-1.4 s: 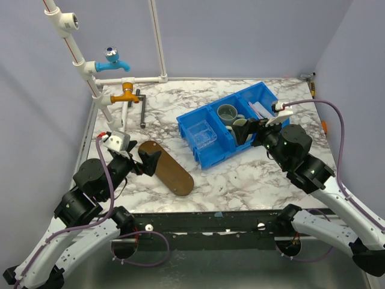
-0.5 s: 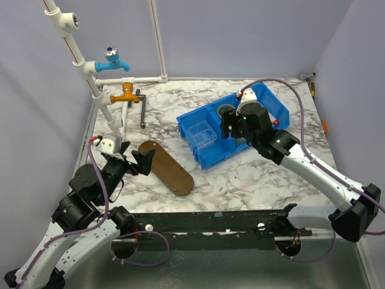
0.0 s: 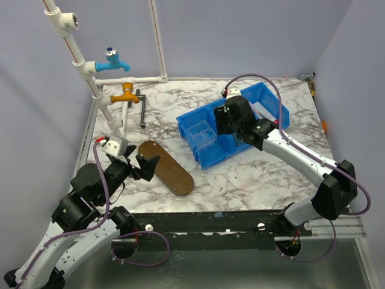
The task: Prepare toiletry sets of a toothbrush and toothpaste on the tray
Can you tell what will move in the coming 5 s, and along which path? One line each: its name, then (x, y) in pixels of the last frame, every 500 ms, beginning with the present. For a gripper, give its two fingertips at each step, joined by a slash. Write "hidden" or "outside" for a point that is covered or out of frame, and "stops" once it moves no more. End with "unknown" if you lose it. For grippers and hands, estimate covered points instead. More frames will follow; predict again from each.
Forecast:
blue three-compartment bin: (233, 124) (233, 124) (233, 124) (233, 124) (232, 123) (228, 121) (219, 119) (214, 118) stops
light green mug: hidden hidden hidden (240, 130) (238, 131) (232, 129) (221, 128) (215, 126) stops
grey mug: hidden hidden hidden (228, 115) hidden hidden (212, 110) stops
clear plastic holder: (202, 134) (202, 134) (202, 134) (201, 133) (199, 130) (193, 125) (182, 122) (177, 119) stops
robot's right gripper: (218, 125)/(231, 121) (219, 127)/(231, 124) (220, 131)/(228, 129) (221, 133)/(226, 131) (219, 130)/(222, 130) (212, 126)/(216, 125) (200, 122)/(203, 122) (194, 121)/(197, 121) (190, 120)/(198, 121) (192, 120)/(202, 120) (196, 153)/(207, 152)

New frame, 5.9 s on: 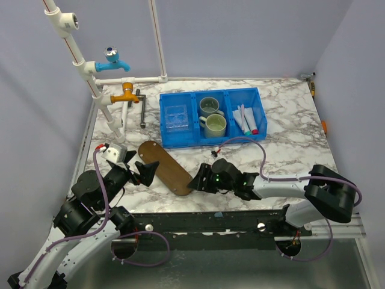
oval wooden tray: (166, 168) (166, 168) (166, 168) (165, 167) (169, 169) (178, 172) (189, 173) (194, 175) stops
robot's left gripper: (137, 151)/(158, 161) (137, 151)/(158, 161) (137, 151)/(159, 161) (138, 151)/(159, 161) (138, 151)/(160, 161) (140, 152)/(161, 161) (146, 154)/(166, 162) (153, 154)/(172, 161) (155, 154)/(174, 160) (151, 158)/(170, 163) (144, 160)/(164, 168)
robot's right gripper: (188, 185)/(196, 187) (184, 187)/(192, 189) (185, 187)/(191, 190) (188, 187)/(189, 188) (192, 187)/(193, 188) (205, 190)/(206, 190) (219, 193)/(219, 193) (224, 196)/(226, 196) (223, 184)/(229, 185) (203, 159)/(210, 159) (196, 155)/(197, 155)

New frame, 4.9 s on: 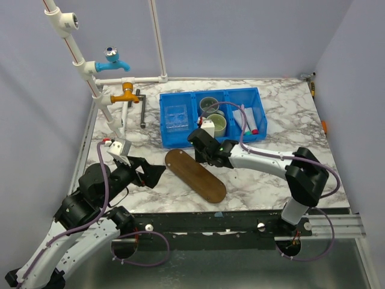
oval wooden tray: (196, 176) (195, 176) (195, 178) (193, 186) (193, 187) (193, 187) (193, 187) (193, 188) (194, 188) (198, 187) (202, 183)
robot's left gripper: (145, 159)/(165, 166) (144, 162)/(163, 170) (143, 163)/(162, 172) (140, 164)/(160, 168) (146, 173)/(166, 170) (148, 177)/(168, 170) (151, 174)/(169, 167) (157, 173)/(175, 169) (160, 175)/(177, 172) (164, 181)/(180, 178) (169, 182)/(185, 180)
robot's right gripper: (196, 155)/(200, 155) (195, 153)/(195, 153) (189, 155)/(189, 155) (179, 167)/(179, 167) (193, 155)/(193, 155) (228, 177)/(228, 177) (234, 189)/(234, 189) (231, 199)/(231, 199) (232, 197)/(232, 197) (237, 191)/(237, 191) (242, 185)/(242, 185)

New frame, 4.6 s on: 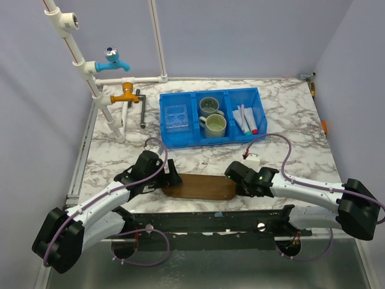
oval wooden tray: (199, 187) (203, 182) (208, 178) stops
robot's left gripper: (165, 182)/(182, 180) (170, 181)/(186, 179) (173, 176)/(189, 174) (172, 173)/(189, 172) (162, 153)/(181, 152) (139, 148)/(161, 151) (137, 158)/(158, 164) (139, 162)/(159, 169) stops
robot's right gripper: (239, 190)/(239, 190) (243, 185)/(243, 185) (245, 182)/(246, 183) (240, 167)/(243, 167) (221, 141)/(231, 141) (212, 123)/(225, 122) (204, 120)/(213, 119) (204, 125)/(210, 124) (204, 127)/(207, 126) (206, 127)/(206, 127) (207, 122)/(207, 122)

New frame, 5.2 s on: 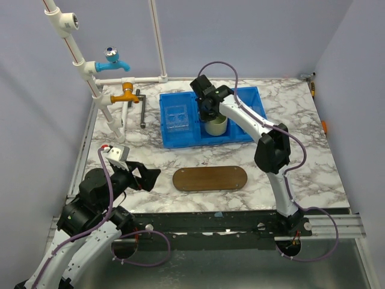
light green mug: (215, 123) (227, 111) (214, 133) (201, 155) (191, 173) hidden (181, 175) stops
robot's left gripper: (139, 163)/(159, 169) (139, 163)/(159, 169) (139, 163)/(159, 169) (135, 162)/(156, 168) (125, 162)/(146, 165) (122, 162)/(143, 164) stops
robot's right gripper: (208, 120)/(208, 120) (219, 109)/(219, 109) (218, 133)/(218, 133) (201, 162)/(201, 162) (192, 181)/(192, 181) (183, 187)/(183, 187) (178, 184)/(178, 184) stops

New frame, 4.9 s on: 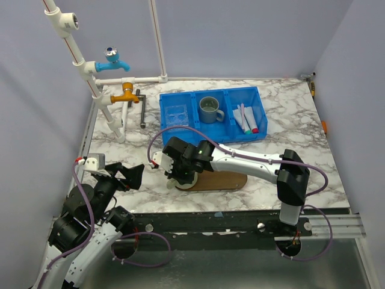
robot's right gripper: (181, 182)/(181, 182) (181, 183)/(181, 183) (181, 184)/(182, 183) (180, 184)/(181, 178) (176, 157)/(179, 149) (169, 124)/(176, 119) (172, 113)/(180, 111) (172, 117)/(178, 116) (172, 117)/(178, 116) (174, 116)/(180, 115) (176, 117)/(178, 117)

